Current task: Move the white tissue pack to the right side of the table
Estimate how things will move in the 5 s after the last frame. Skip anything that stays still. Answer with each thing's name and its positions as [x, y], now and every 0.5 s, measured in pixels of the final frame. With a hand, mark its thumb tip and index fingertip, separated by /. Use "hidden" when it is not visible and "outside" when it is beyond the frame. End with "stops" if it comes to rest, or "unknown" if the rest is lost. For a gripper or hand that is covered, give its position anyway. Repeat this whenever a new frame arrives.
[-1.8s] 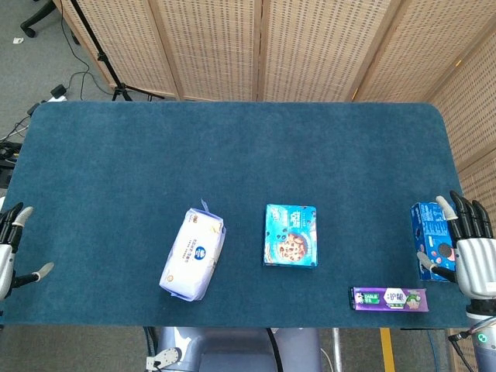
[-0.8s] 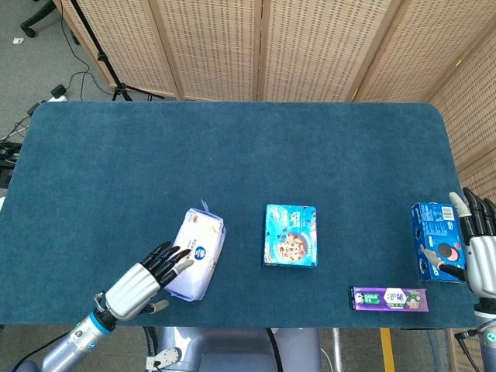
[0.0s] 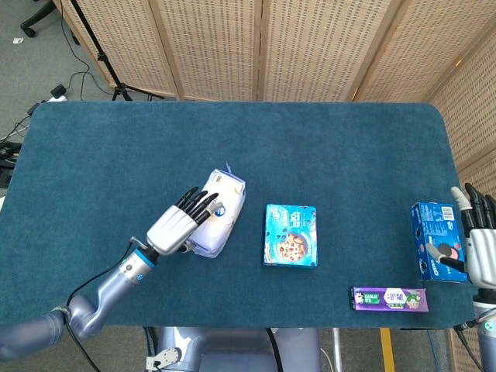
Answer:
white tissue pack: [216, 214] [230, 187] [244, 169] [253, 160] [253, 160] [253, 160] [253, 160] [253, 160] [253, 160] [266, 160] [298, 160]
left robot hand: [195, 246]/[222, 204] [206, 213]/[229, 168] [217, 190]/[240, 144] [221, 179]/[241, 130] [168, 185]/[177, 131] [75, 214]/[59, 157] [42, 224]/[11, 168] [38, 223]/[7, 168] [37, 222]/[6, 166] [40, 222]/[10, 166] [45, 223]/[17, 166]
right robot hand: [427, 244]/[453, 188] [433, 239]/[463, 183] [434, 238]/[464, 182] [432, 236]/[460, 179] [410, 218]/[423, 165] [358, 173]/[341, 142] [298, 158]/[274, 133] [254, 161]/[235, 134] [232, 167]/[219, 145] [247, 162]/[237, 146] [282, 157]/[273, 142]

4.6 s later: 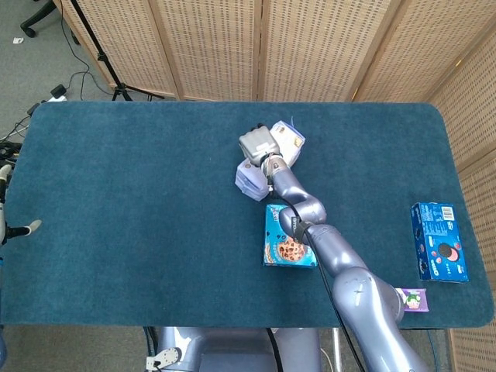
white tissue pack: [270, 160] [305, 160] [332, 167] [345, 177] [350, 185] [352, 187] [352, 187] [352, 187] [352, 188] [353, 193] [357, 206]
left robot hand: [40, 222]/[10, 166] [46, 223]/[19, 166] [51, 224]/[26, 168] [52, 225]/[27, 168] [52, 225]/[27, 168] [51, 225]/[26, 168] [52, 225]/[27, 168] [54, 225]/[31, 169] [56, 226]/[33, 169] stops
right robot hand: [251, 160]/[241, 146] [290, 156]/[281, 141] [317, 161]/[308, 147] [326, 178]/[316, 164] [332, 195]/[320, 181] [329, 179]/[313, 164] [337, 142]/[325, 123] [349, 138]/[341, 121] [352, 154]/[346, 142] [349, 162]/[344, 148] [354, 174]/[348, 160]

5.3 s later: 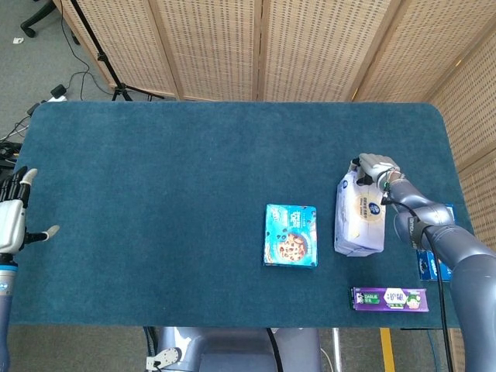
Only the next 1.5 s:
white tissue pack: [360, 214] [364, 230] [366, 239] [367, 239]
right robot hand: [357, 183]/[350, 168] [360, 199]/[351, 184] [352, 193]/[341, 172] [362, 190]/[356, 147]

